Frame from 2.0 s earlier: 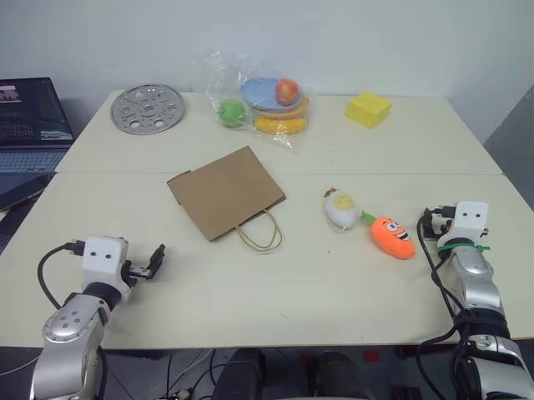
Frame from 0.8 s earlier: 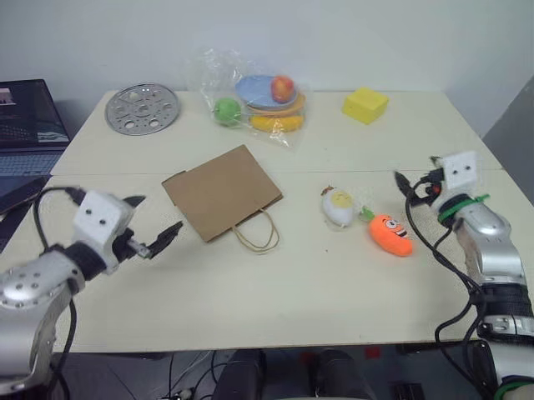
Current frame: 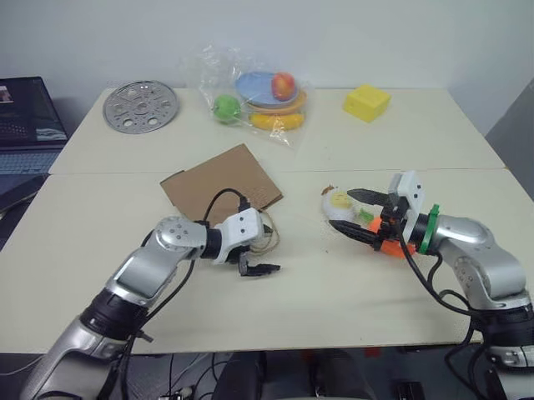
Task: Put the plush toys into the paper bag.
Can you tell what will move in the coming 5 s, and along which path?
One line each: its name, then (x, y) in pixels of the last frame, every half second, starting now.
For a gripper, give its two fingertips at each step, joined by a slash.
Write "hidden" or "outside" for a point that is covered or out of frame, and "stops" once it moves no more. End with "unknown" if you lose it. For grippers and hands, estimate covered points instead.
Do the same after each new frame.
brown paper bag: (224, 193) (224, 193) (224, 193) (223, 191) (220, 187) (217, 179) (216, 177) (214, 177) (209, 180) (210, 182) (212, 190)
white and yellow egg plush toy: (340, 208) (340, 208) (340, 208) (340, 208) (340, 208) (340, 208) (340, 208) (340, 208) (330, 203) stops
left gripper: (273, 231)/(280, 267) (277, 239)/(283, 275) (272, 237)/(276, 273) (275, 236)/(279, 264) (273, 227)/(275, 236) (265, 200)/(266, 205) (263, 192)/(264, 196) (257, 189)/(258, 193) (256, 189)/(257, 193) (260, 193)/(260, 196) (249, 176)/(251, 180)
right gripper: (329, 221)/(346, 192) (332, 219)/(351, 191) (334, 221)/(353, 193) (334, 223)/(353, 196) (332, 223)/(352, 196) (315, 228)/(334, 200) (297, 213)/(302, 205) (272, 204)/(273, 200) (244, 214)/(255, 186) (227, 205)/(239, 188) (239, 219)/(241, 215)

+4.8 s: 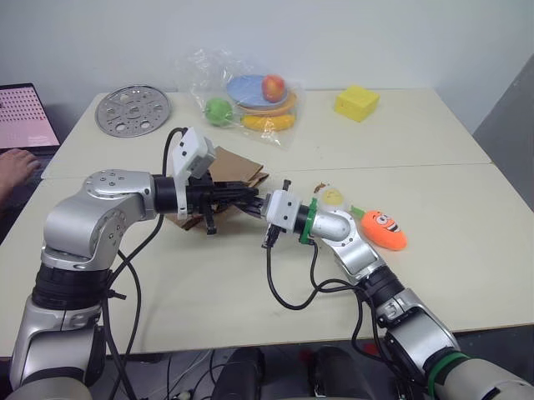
brown paper bag: (213, 186) (210, 196) (215, 194) (216, 193) (216, 193) (213, 190) (212, 188) (212, 191) (207, 189) (205, 188) (197, 178)
orange carrot plush toy: (383, 228) (383, 228) (383, 228) (383, 227) (386, 226) (392, 223) (408, 213) stops
left gripper: (258, 190)/(259, 194) (237, 155)/(239, 158) (240, 167)/(241, 171) (241, 171)/(242, 175) (238, 172)/(239, 175) (234, 165)/(234, 169) (234, 165)/(235, 168) (234, 166)/(235, 169) (213, 130)/(214, 134) (202, 120)/(202, 124) (182, 64)/(185, 69)
right gripper: (231, 202)/(234, 198) (251, 245)/(252, 242) (273, 265)/(274, 231) (281, 251)/(287, 222) (262, 223)/(264, 215) (244, 216)/(246, 213) (230, 212)/(232, 209) (233, 214)/(235, 211) (238, 218)/(241, 215) stops

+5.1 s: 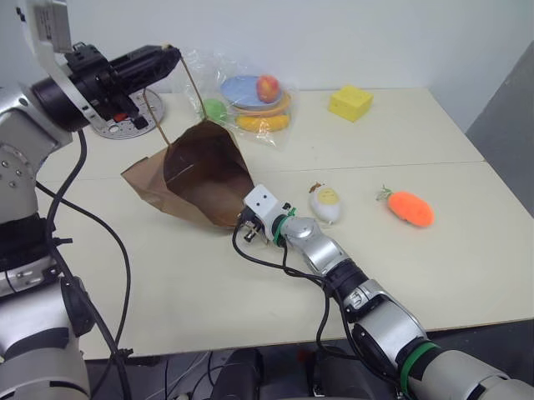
brown paper bag: (195, 176) (206, 191) (217, 206) (221, 208) (221, 200) (220, 192) stops
white and yellow egg plush toy: (327, 203) (327, 203) (327, 203) (327, 203) (327, 203) (327, 203) (327, 203) (330, 202) (310, 192) (274, 202) (241, 203)
left gripper: (178, 50)/(181, 55) (192, 81)/(195, 85) (206, 111)/(208, 115) (219, 127)/(221, 131) (233, 137)/(234, 141) (247, 147)/(248, 151) (248, 151)/(249, 155) (244, 151)/(245, 154) (244, 150)/(246, 154) (247, 149)/(249, 153) (258, 148)/(260, 152)
right gripper: (238, 218)/(240, 215) (249, 199)/(263, 186) (259, 180)/(285, 157) (267, 176)/(297, 150) (272, 186)/(300, 161) (277, 196)/(303, 172) (297, 207)/(322, 186) (322, 214)/(339, 199) (311, 204)/(321, 194) (279, 212)/(287, 200) (242, 211)/(250, 199)

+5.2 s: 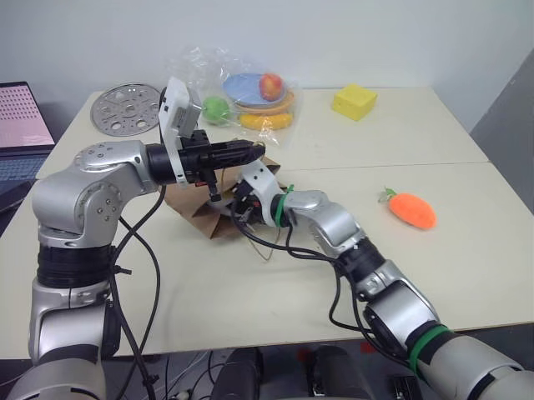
white and yellow egg plush toy: (228, 202) (224, 199) (228, 201) (228, 202) (229, 203) (230, 203) (231, 202) (226, 197) (223, 193) (228, 192) (222, 193)
orange carrot plush toy: (410, 209) (412, 211) (415, 211) (415, 211) (415, 209) (391, 207) (301, 211) (265, 196) (239, 184) (249, 183) (248, 185)
left gripper: (264, 148)/(265, 152) (259, 143)/(260, 148) (254, 143)/(255, 147) (253, 150)/(255, 154) (253, 158)/(255, 161) (254, 155)/(255, 158) (255, 146)/(255, 150) (257, 147)/(258, 151) (259, 149)/(261, 153) stops
right gripper: (227, 209)/(235, 198) (213, 202)/(239, 179) (267, 206)/(288, 177) (379, 188)/(412, 170) (398, 216)/(422, 197) (387, 214)/(398, 202) (296, 218)/(306, 205) (263, 206)/(272, 192) (239, 195)/(247, 180) (246, 192)/(257, 172) (240, 204)/(262, 172)

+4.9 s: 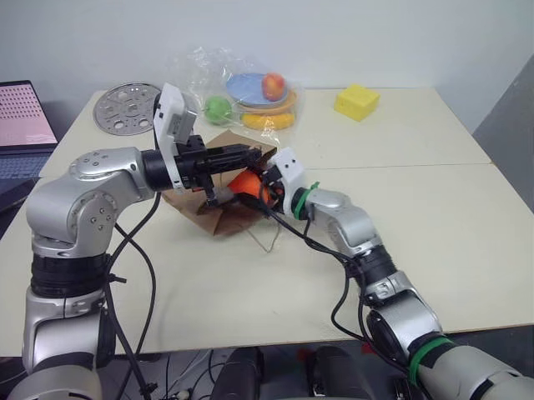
brown paper bag: (221, 182) (222, 186) (223, 185) (228, 175) (231, 198) (233, 207) (234, 207) (240, 206) (242, 205) (263, 211) (294, 222)
white and yellow egg plush toy: (222, 193) (223, 193) (224, 192) (234, 186) hidden hidden hidden hidden hidden hidden hidden
orange carrot plush toy: (248, 185) (249, 186) (252, 186) (253, 162) (247, 170) (244, 188) (245, 191) (248, 191) (246, 190) (266, 196) (302, 206)
left gripper: (260, 151)/(262, 155) (256, 149)/(258, 153) (255, 150)/(257, 154) (245, 140)/(247, 144) (234, 131)/(237, 134) (196, 157)/(208, 168) (165, 217)/(206, 239) (188, 218)/(219, 232) (203, 214)/(219, 221) (226, 209)/(231, 212) (253, 197)/(256, 201)
right gripper: (234, 195)/(259, 162) (260, 242)/(277, 212) (255, 249)/(264, 232) (267, 188)/(270, 183) (228, 179)/(230, 175) (219, 198)/(223, 180) (260, 198)/(257, 148) (286, 201)/(286, 156) (306, 203)/(313, 164) (339, 199)/(348, 165) (385, 192)/(392, 162)

